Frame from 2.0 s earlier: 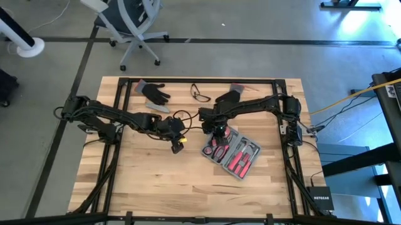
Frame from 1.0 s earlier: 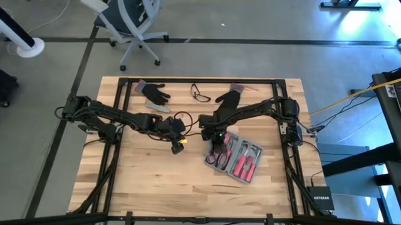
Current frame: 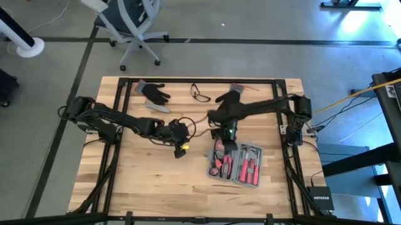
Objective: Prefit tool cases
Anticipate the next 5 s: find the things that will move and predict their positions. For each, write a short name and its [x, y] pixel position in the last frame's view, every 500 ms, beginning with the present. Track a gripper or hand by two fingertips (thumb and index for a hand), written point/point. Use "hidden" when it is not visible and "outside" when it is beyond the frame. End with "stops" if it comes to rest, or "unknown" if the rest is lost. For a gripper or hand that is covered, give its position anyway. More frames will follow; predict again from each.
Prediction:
open grey tool case with pink tools: [235, 162] [235, 162] [235, 162] [237, 164] [238, 166] [238, 166] [238, 166] [239, 166] stops
hex key set in pink holder: [217, 162] [217, 162] [217, 162] [219, 166] [220, 169] [220, 169] [220, 170] [221, 170] [220, 170] [218, 172] [208, 177]
human hand: outside outside outside outside [30, 151]/[39, 149] [105, 73]/[112, 77] [188, 26]/[193, 31] [273, 6]/[276, 13] [334, 8]/[338, 15] outside outside
robot's left gripper: [188, 143]/[188, 143] [197, 150]/[197, 150] [204, 163]/[204, 163] [209, 166]/[209, 166] [206, 169]/[206, 169] [206, 176]/[206, 176] [210, 173]/[210, 173] [212, 171]/[212, 171] [212, 169]/[212, 169] [213, 167]/[213, 167] [207, 163]/[207, 163]
robot's right gripper: [225, 154]/[225, 154] [217, 156]/[218, 155] [223, 160]/[228, 156] [221, 161]/[225, 156] [221, 165]/[224, 161] [225, 171]/[228, 166] [224, 169]/[228, 165] [223, 172]/[227, 168] [222, 173]/[226, 170] [219, 173]/[223, 170] [213, 175]/[215, 172]

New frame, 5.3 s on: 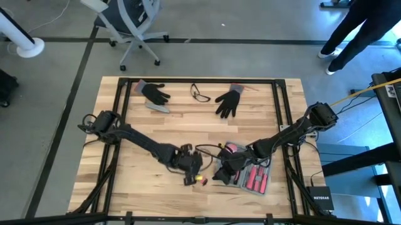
open grey tool case with pink tools: [242, 168] [242, 168] [242, 168] [242, 168] [240, 166] [228, 161] [217, 156] [212, 153] stops
robot's left gripper: [197, 165]/[197, 165] [188, 173]/[188, 173] [182, 164]/[182, 164] [184, 154]/[184, 154] [180, 157]/[180, 157] [172, 150]/[172, 150] [173, 148]/[173, 148] [170, 145]/[170, 145] [171, 145]/[171, 145] [169, 142]/[169, 142] [176, 157]/[176, 157]
robot's right gripper: [213, 178]/[215, 175] [213, 192]/[213, 184] [243, 185]/[243, 185] [245, 169]/[245, 169] [240, 163]/[240, 163] [216, 150]/[216, 150] [224, 150]/[224, 150] [221, 153]/[221, 153] [222, 147]/[222, 147] [216, 140]/[216, 140] [215, 150]/[215, 149]

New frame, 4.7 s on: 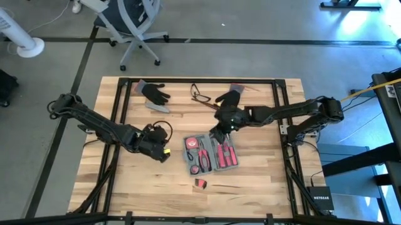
robot's left gripper: [168, 141]/[168, 141] [184, 159]/[183, 161] [196, 172]/[192, 178] [196, 180]/[193, 187] [203, 178]/[200, 184] [202, 181]/[199, 187] stops
robot's right gripper: [212, 134]/[212, 134] [227, 164]/[228, 159] [244, 175]/[249, 166] [248, 165]/[254, 156] [248, 165]/[254, 156] [248, 165]/[255, 157] [248, 165]/[255, 156] stops

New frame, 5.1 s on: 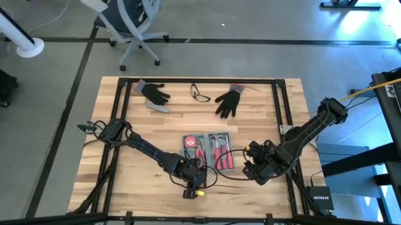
robot's left gripper: [201, 180]/[200, 186] [204, 178]/[203, 182] [205, 181]/[205, 181] [204, 183]/[204, 183] [190, 181]/[190, 181] [180, 184]/[180, 184] [187, 181]/[187, 181] [186, 181]/[186, 181] [188, 185]/[188, 185] [185, 182]/[185, 182] [184, 184]/[184, 184]
robot's right gripper: [246, 163]/[253, 154] [246, 162]/[252, 154] [245, 161]/[252, 152] [244, 160]/[251, 152] [243, 159]/[251, 151] [242, 157]/[250, 149] [242, 156]/[249, 148] [241, 155]/[249, 147] [242, 156]/[249, 148] [241, 154]/[249, 146] [240, 153]/[248, 145]

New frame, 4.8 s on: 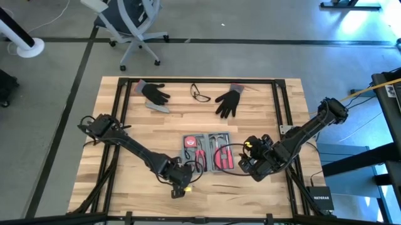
robot's left gripper: [184, 182]/[184, 182] [183, 181]/[183, 181] [186, 181]/[186, 181] [189, 175]/[189, 175] [179, 186]/[179, 186] [179, 188]/[179, 188] [179, 188]/[179, 188] [182, 187]/[182, 187] [179, 178]/[179, 178] [166, 191]/[166, 191] [170, 195]/[170, 195]
robot's right gripper: [241, 154]/[248, 146] [240, 152]/[248, 144] [240, 152]/[247, 144] [241, 152]/[248, 145] [240, 152]/[248, 144] [240, 151]/[248, 144] [240, 151]/[248, 143] [240, 152]/[247, 145] [234, 159]/[241, 151] [207, 174]/[207, 173] [189, 191]/[189, 191]

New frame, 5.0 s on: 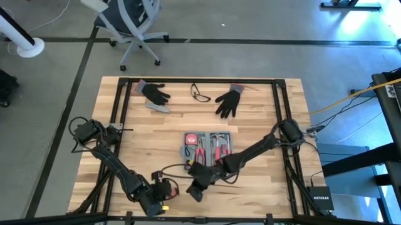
open grey tool case with pink tools: [207, 152] [207, 152] [207, 150] [207, 148] [209, 136] stops
hex key set in pink holder: [172, 193] [175, 192] [176, 192] [177, 192] [184, 182] [192, 172] stops
robot's left gripper: [170, 195]/[170, 195] [172, 196]/[172, 196] [172, 194]/[172, 194] [173, 193]/[173, 193] [181, 182]/[181, 182] [189, 172]/[189, 172] stops
robot's right gripper: [189, 191]/[189, 191] [182, 184]/[182, 184] [184, 189]/[184, 189] [181, 189]/[181, 189] [192, 168]/[192, 168] [199, 173]/[199, 173] [199, 170]/[199, 170] [201, 167]/[201, 167] [201, 170]/[201, 170] [200, 162]/[200, 162] [202, 174]/[202, 174]

